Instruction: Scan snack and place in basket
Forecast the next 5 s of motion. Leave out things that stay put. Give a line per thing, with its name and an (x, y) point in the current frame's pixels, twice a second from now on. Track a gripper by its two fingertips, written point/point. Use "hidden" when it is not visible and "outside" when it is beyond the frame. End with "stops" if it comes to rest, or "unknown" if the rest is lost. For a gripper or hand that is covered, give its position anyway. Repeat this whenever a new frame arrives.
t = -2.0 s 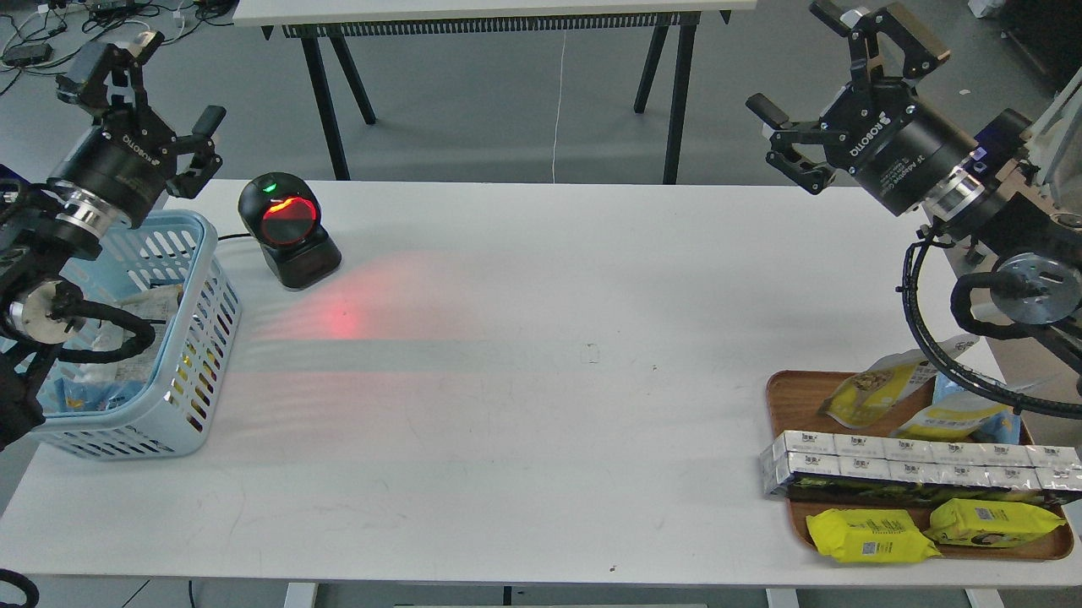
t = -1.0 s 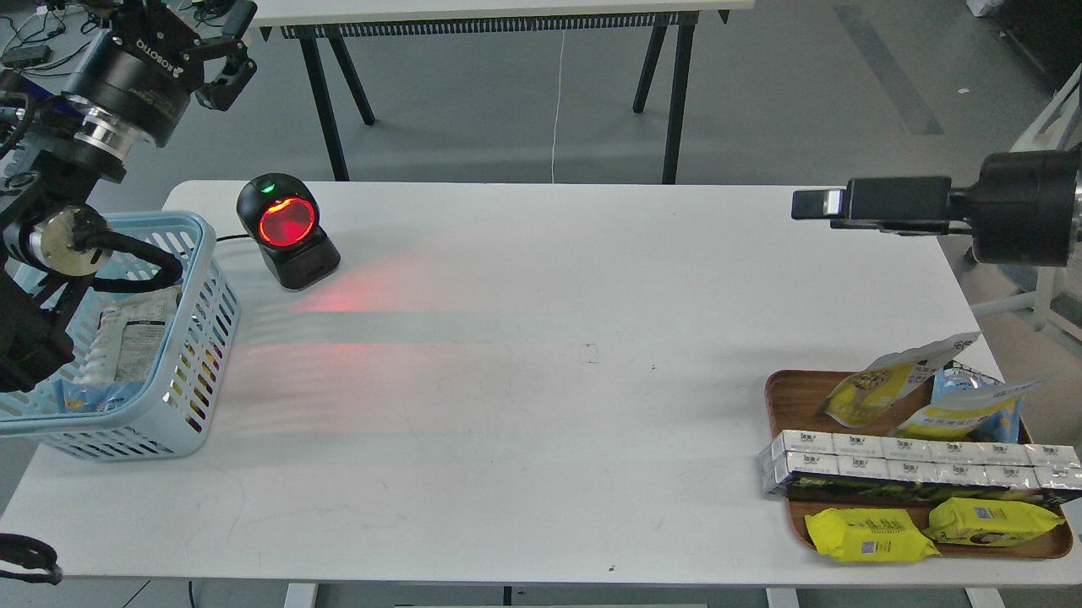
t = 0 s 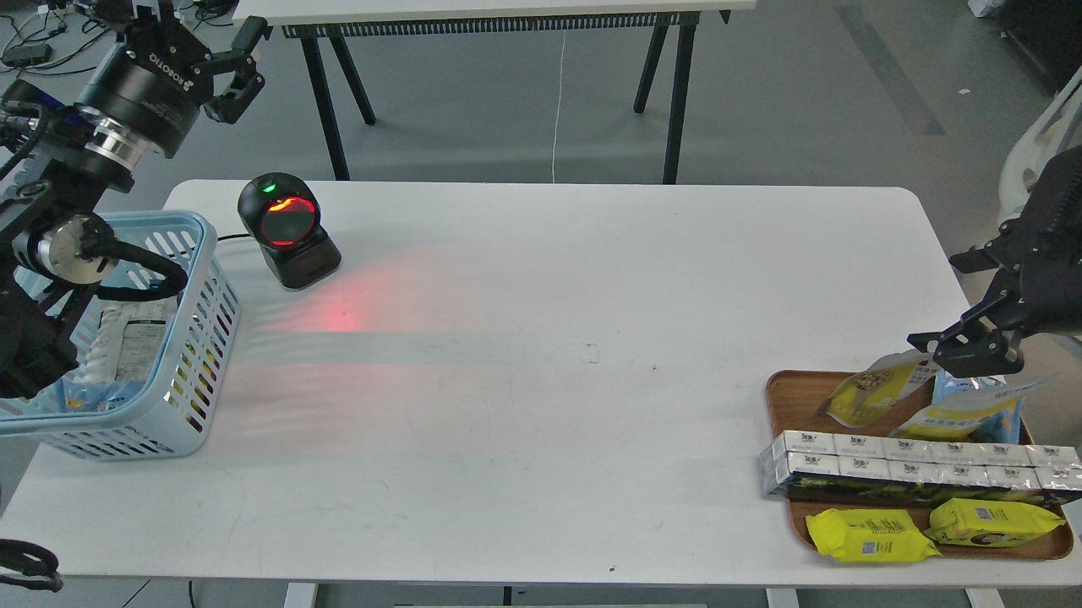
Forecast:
yellow and white snack pouch: (891, 380) (890, 380) (888, 381) (886, 382) (891, 387) (831, 305) (612, 329) (522, 366) stops
robot's left gripper: outside/(271, 33) outside/(274, 38) outside/(267, 39) outside/(262, 43) outside/(263, 43) outside/(265, 44) outside/(261, 38) outside/(260, 35) outside/(258, 35) outside/(242, 32) outside/(206, 24)
robot's right gripper: (915, 340)/(954, 269) (901, 375)/(935, 306) (865, 379)/(894, 320) (855, 361)/(859, 351) (855, 352)/(855, 352) (800, 276)/(800, 276) (578, 298)/(578, 298) (480, 338)/(480, 338) (488, 374)/(497, 301) (377, 210)/(431, 172) outside

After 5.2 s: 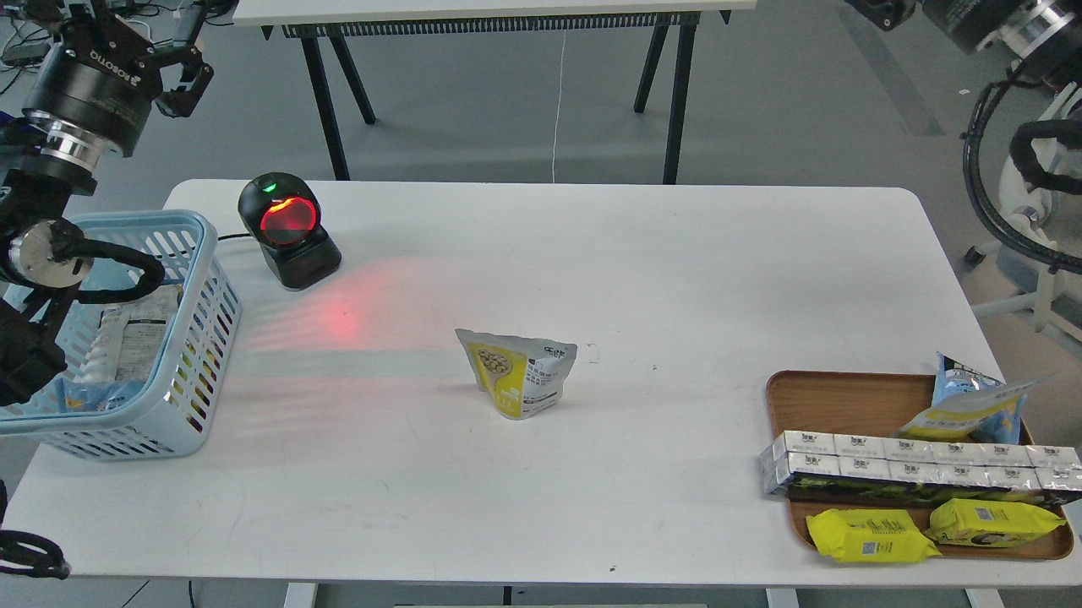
yellow and white snack pouch: (519, 370) (519, 370) (519, 370) (519, 370) (520, 370) (518, 373) (474, 323) (374, 204) (337, 215) (229, 131) (73, 133)
robot's left gripper: outside/(214, 21) outside (603, 229)/(558, 172) (573, 378)/(553, 305) (541, 377)/(526, 334) (503, 362)/(502, 360) (486, 340)/(486, 340) (338, 185)/(338, 185) (298, 223)/(298, 223) (195, 62)/(194, 62) (25, 136)/(24, 135)
robot's right gripper: outside outside/(906, 33) outside/(928, 53) (1016, 33)/(923, 103) (1037, 15)/(937, 87) (1034, 13)/(934, 86) (1033, 18)/(933, 90) (1031, 20)/(933, 92) (1031, 21)/(932, 93) (1028, 31)/(932, 101) (1025, 32)/(929, 103)

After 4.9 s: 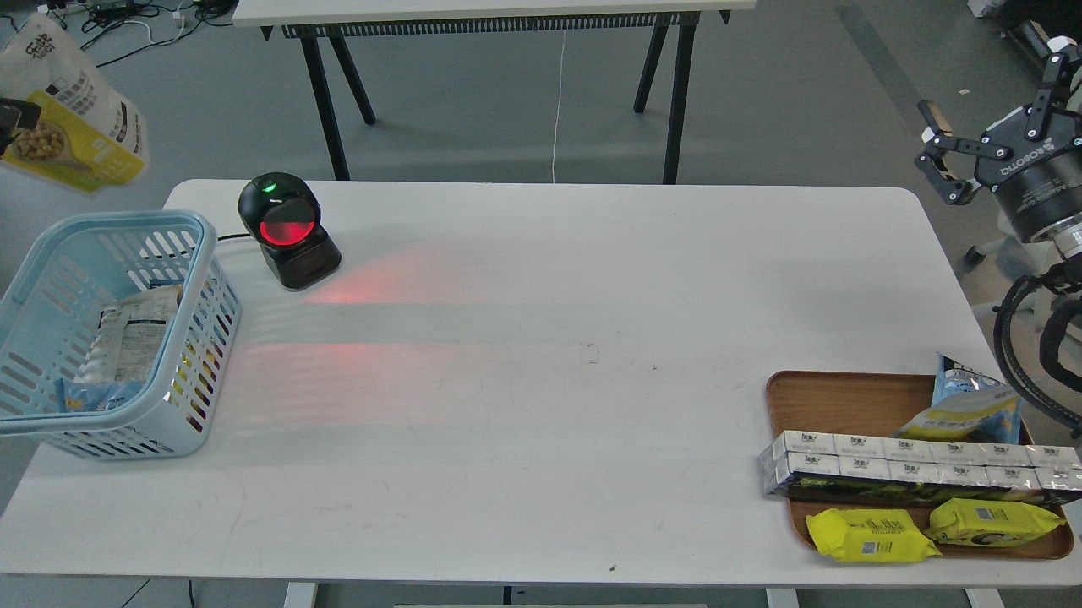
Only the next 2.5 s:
yellow and white snack pouch: (71, 111) (81, 233) (100, 278) (132, 301) stops
robot's left gripper: (36, 106)/(34, 105) (40, 238)/(38, 237) (95, 310)/(72, 295) (205, 115)/(154, 112) outside/(367, 55) outside/(357, 44)
robot's right gripper: (1026, 32)/(930, 102) (1024, 33)/(929, 104) (1021, 34)/(926, 104) (991, 3)/(904, 82) outside/(807, 67) (842, 7)/(780, 89)

